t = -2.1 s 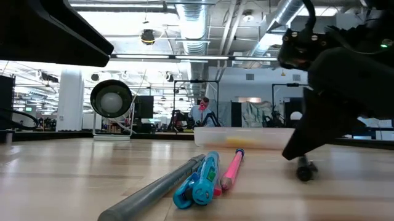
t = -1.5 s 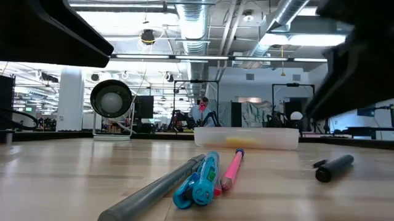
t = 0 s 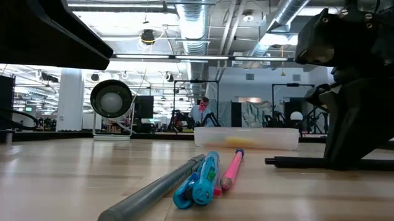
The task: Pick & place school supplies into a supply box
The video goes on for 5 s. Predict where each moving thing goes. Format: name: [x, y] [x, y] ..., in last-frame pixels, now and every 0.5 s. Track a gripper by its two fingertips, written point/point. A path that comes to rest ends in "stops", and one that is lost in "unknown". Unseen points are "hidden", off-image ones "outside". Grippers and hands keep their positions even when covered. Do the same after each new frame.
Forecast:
black pen: [336, 163] [336, 163] [337, 164] [337, 164] [339, 163] [340, 149] [296, 99] [261, 110] [254, 118] hidden hidden
robot's left gripper: [111, 55]/[106, 65] [111, 55]/[106, 65] [111, 55]/[107, 66] [116, 58]/[113, 68] [117, 60]/[114, 71] [117, 61]/[114, 71] [116, 64]/[112, 74] [115, 65]/[112, 74] [114, 66]/[112, 75] [114, 66]/[112, 75] [133, 82]/[122, 87]
robot's right gripper: [343, 182]/[341, 181] [359, 188]/[354, 186] [383, 197]/[366, 191] [375, 195]/[363, 191] [365, 190]/[362, 189] [350, 159]/[349, 159] [292, 100]/[292, 100] [257, 114]/[257, 114] [250, 119]/[250, 116] [247, 112]/[249, 105] [259, 44]/[259, 43]

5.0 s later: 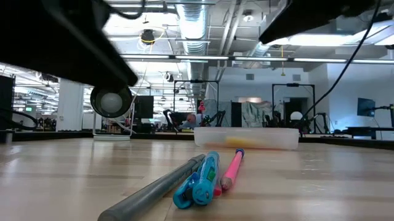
gray pen: [154, 190] [154, 190] [150, 187] [118, 169] [69, 160] [69, 160] [63, 158] [56, 156] [49, 154] stops
robot's left gripper: [133, 82]/[122, 87] [206, 106]/[195, 113] [203, 155]/[188, 171] [150, 157]/[137, 174] [136, 118]/[123, 129] [103, 129]/[83, 140] [72, 162]/[35, 176] outside outside [49, 122]/[32, 130] [42, 162]/[28, 172]
robot's right gripper: [259, 44]/[259, 43] [287, 26]/[283, 28] [294, 24]/[289, 26] [294, 24]/[290, 26] [302, 20]/[296, 23] [302, 20]/[296, 23] [302, 21]/[296, 24] [302, 21]/[296, 24] [300, 40]/[295, 42] [298, 45]/[293, 46] [315, 5]/[305, 11]

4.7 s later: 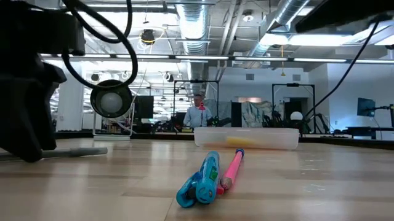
gray pen: [48, 154] [48, 154] [50, 155] [48, 156] [46, 156] [46, 156] [44, 157] [42, 157] [87, 125] [154, 103] [223, 83]
robot's left gripper: [49, 150]/[34, 160] [29, 167]/[14, 177] [4, 179]/outside [2, 180]/outside [26, 173]/[12, 180] [20, 176]/[10, 181] [17, 178]/[16, 178] [31, 173]/[31, 173] [92, 129]/[92, 129] [157, 105]/[157, 105] [226, 82]/[226, 82]
robot's right gripper: [304, 29]/[297, 31] [321, 2]/[309, 8] [321, 2]/[309, 8] [326, 1]/[313, 8] [317, 4]/[306, 11] [317, 4]/[306, 11] [318, 4]/[307, 10] [318, 4]/[307, 11] [323, 2]/[311, 9] [359, 53]/[345, 57] [379, 53]/[362, 56]

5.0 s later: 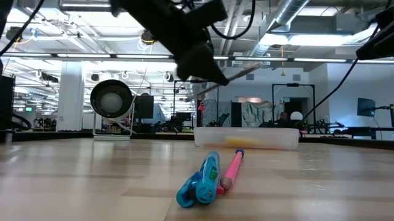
gray pen: [223, 83] [233, 84] [238, 93] hidden hidden hidden hidden hidden hidden hidden hidden
pink pencil with blue eraser: [232, 169] [232, 169] [232, 169] [232, 169] [232, 169] [232, 169] [232, 169] [232, 169] [232, 169] [237, 170] [270, 165]
blue multicolor pen: [203, 180] [203, 180] [203, 180] [203, 180] [203, 180] [203, 180] [203, 180] [203, 180] [203, 180] [195, 179] [164, 173]
robot's left gripper: [226, 82]/[226, 82] [239, 80]/[239, 80] [241, 81]/[241, 81] [237, 109]/[237, 109] [235, 109]/[240, 111] [233, 82]/[232, 86] [168, 58]/[152, 66] [143, 79]/[124, 89] [137, 74]/[118, 80] [138, 72]/[118, 79] [135, 76]/[115, 83]
robot's right gripper: [379, 53]/[362, 56] [377, 57]/[360, 59] [344, 66]/[334, 65] [320, 72]/[313, 69] [320, 72]/[313, 69] [309, 61]/[298, 63] [257, 48]/[250, 54] [214, 131]/[213, 128] [222, 142]/[221, 138] [228, 157]/[227, 153] [262, 181]/[259, 174]

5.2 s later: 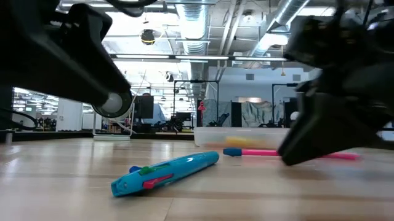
pink pencil with blue eraser: [292, 154] [266, 149] [262, 147] [262, 147] [262, 147] [262, 147] [265, 148] [265, 149] [273, 151] [277, 143] [277, 130]
robot's left gripper: [129, 87]/[109, 96] [131, 98]/[112, 111] [126, 98]/[104, 112] [115, 94]/[90, 106] [112, 102]/[86, 115] [111, 102]/[86, 115] [111, 102]/[86, 115] [111, 102]/[86, 116] [111, 102]/[86, 115] [111, 102]/[86, 115] [114, 98]/[92, 111]
robot's right gripper: [295, 175]/[290, 167] [290, 137]/[286, 129] [261, 146]/[260, 139] [259, 148]/[259, 142] [256, 150]/[256, 144] [258, 159]/[257, 156] [264, 162]/[262, 160] [272, 166]/[271, 164] [283, 168]/[282, 167] [302, 162]/[302, 161] [288, 136]/[288, 136]

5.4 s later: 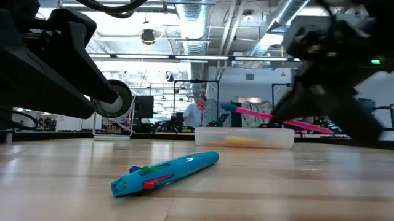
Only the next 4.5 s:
pink pencil with blue eraser: [278, 118] [261, 114] [251, 117] hidden hidden hidden hidden hidden hidden hidden
blue multicolor pen: [164, 173] [164, 173] [164, 173] [164, 173] [164, 173] [164, 173] [154, 166] [151, 160] [159, 157] [165, 154]
robot's left gripper: [114, 98]/[92, 111] [114, 98]/[92, 111] [114, 100]/[91, 113] [113, 101]/[90, 115] [121, 92]/[98, 100] [193, 95]/[192, 86] [233, 142]/[222, 155] [193, 174]/[175, 197] [149, 143]/[130, 166] [166, 141]/[157, 160]
robot's right gripper: [272, 121]/[272, 121] [250, 107]/[250, 107] [243, 116]/[243, 116] [240, 118]/[242, 116] [237, 92]/[240, 88] [256, 36]/[258, 33] [274, 20]/[276, 19] [275, 21]/[276, 20] [275, 22]/[276, 21] [282, 22]/[282, 21]

